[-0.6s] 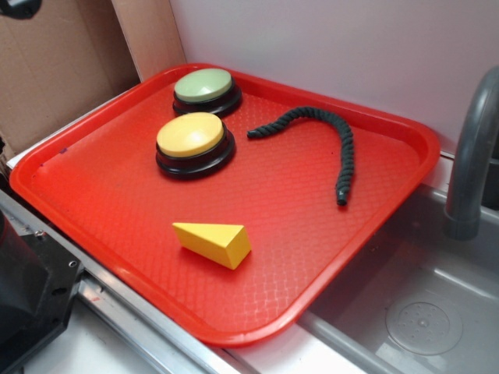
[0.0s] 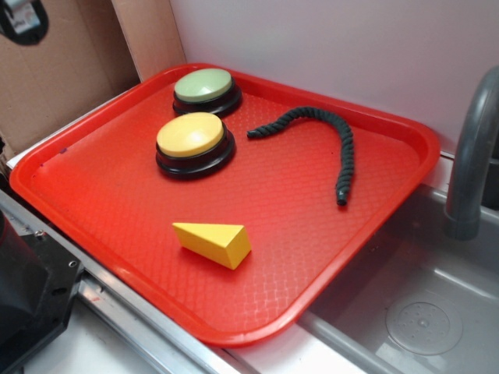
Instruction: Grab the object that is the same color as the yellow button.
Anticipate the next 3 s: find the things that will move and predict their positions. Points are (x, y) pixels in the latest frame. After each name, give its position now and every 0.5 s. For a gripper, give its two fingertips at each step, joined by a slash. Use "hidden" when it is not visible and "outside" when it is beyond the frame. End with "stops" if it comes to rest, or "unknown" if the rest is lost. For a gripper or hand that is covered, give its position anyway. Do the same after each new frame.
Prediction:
yellow wedge block: (216, 243) (216, 243) (216, 243) (216, 243) (214, 238) (183, 195) (134, 131)
robot's right gripper: (9, 19)/(36, 36) (138, 81)/(126, 127) (225, 169)/(196, 219) (246, 221)/(214, 268) (249, 236)/(222, 277) (220, 213)/(207, 241) (151, 133)/(158, 153)

